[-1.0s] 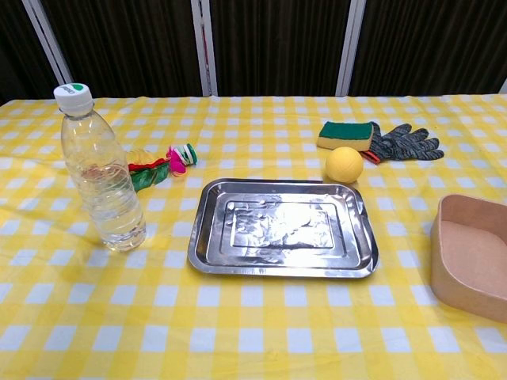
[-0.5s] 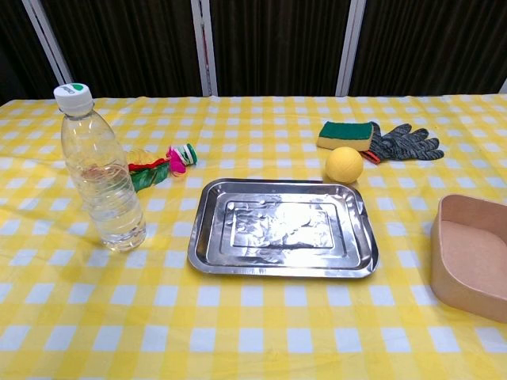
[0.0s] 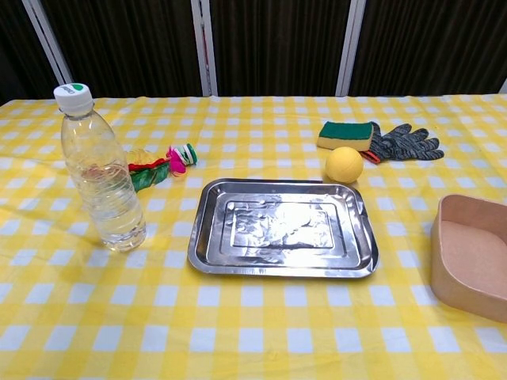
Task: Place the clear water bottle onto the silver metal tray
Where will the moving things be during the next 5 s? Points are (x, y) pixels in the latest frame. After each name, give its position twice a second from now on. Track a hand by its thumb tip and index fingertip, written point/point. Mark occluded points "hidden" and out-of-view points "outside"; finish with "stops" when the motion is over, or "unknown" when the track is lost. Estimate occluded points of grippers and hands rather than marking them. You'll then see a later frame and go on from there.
clear water bottle: (101, 173) (101, 173) (101, 173) (101, 173) (99, 159) (108, 97) (121, 5) (67, 80) (91, 90) (91, 36) (91, 80)
robot hand with orange fingertips: outside outside (62, 203)/(80, 137) (117, 219)/(124, 163) (122, 191)/(130, 160) (128, 167)/(137, 140) outside (89, 106)/(112, 80) (113, 119)/(136, 95) (99, 34)/(124, 21) (106, 99)/(129, 79)

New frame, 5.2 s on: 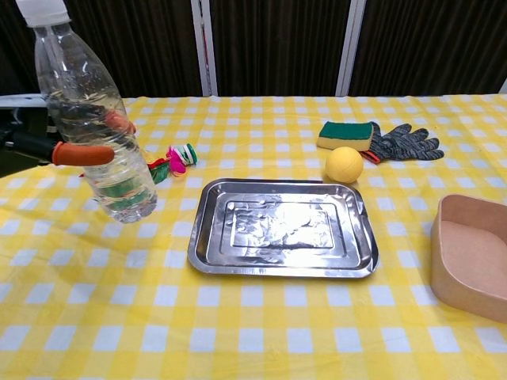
clear water bottle: (91, 118) (212, 140) (166, 123) (107, 97) (92, 85) (100, 104) (218, 129) (266, 154) (287, 168) stops
robot hand with orange fingertips: (113, 155)/(134, 130) (231, 177)/(243, 150) (188, 155)/(202, 130) (133, 127)/(150, 104) (116, 116)/(131, 96) (124, 131)/(136, 110) (239, 159)/(241, 135) (286, 183)/(282, 160) (304, 208)/(296, 166) (239, 218)/(240, 140) outside

